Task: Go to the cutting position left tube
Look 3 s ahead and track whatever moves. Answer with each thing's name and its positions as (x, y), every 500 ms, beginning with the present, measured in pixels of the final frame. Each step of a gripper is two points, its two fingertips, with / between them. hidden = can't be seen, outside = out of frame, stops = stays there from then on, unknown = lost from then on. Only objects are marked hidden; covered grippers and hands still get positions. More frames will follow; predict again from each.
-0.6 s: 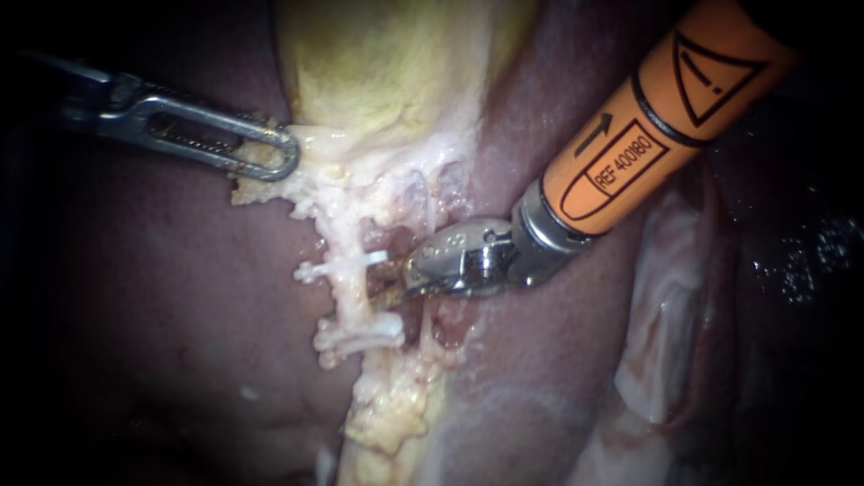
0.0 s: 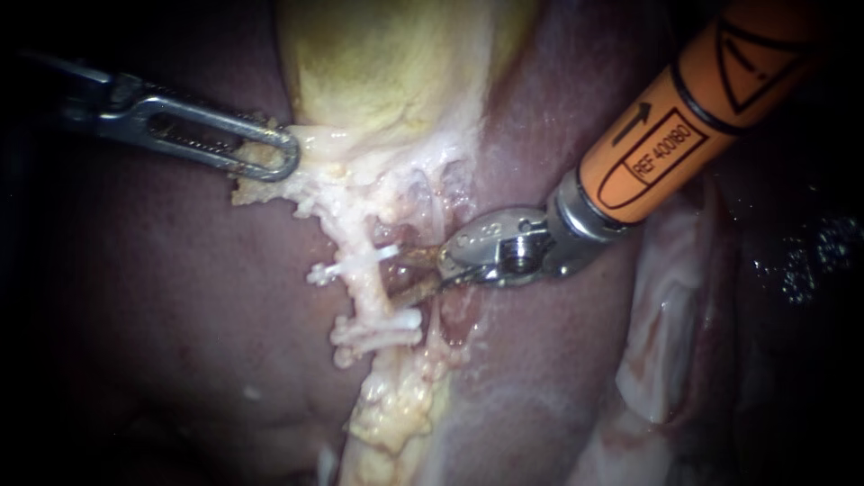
white tissue tube with clips: (367, 286) (361, 285) (357, 285) (354, 285) (350, 285) (343, 288) (332, 297)
right gripper: (377, 251)/(379, 311) (377, 252)/(381, 316) (370, 264)/(371, 332) (343, 279)/(339, 344) (308, 271)/(304, 332) (279, 271)/(281, 335) (252, 285)/(261, 354)

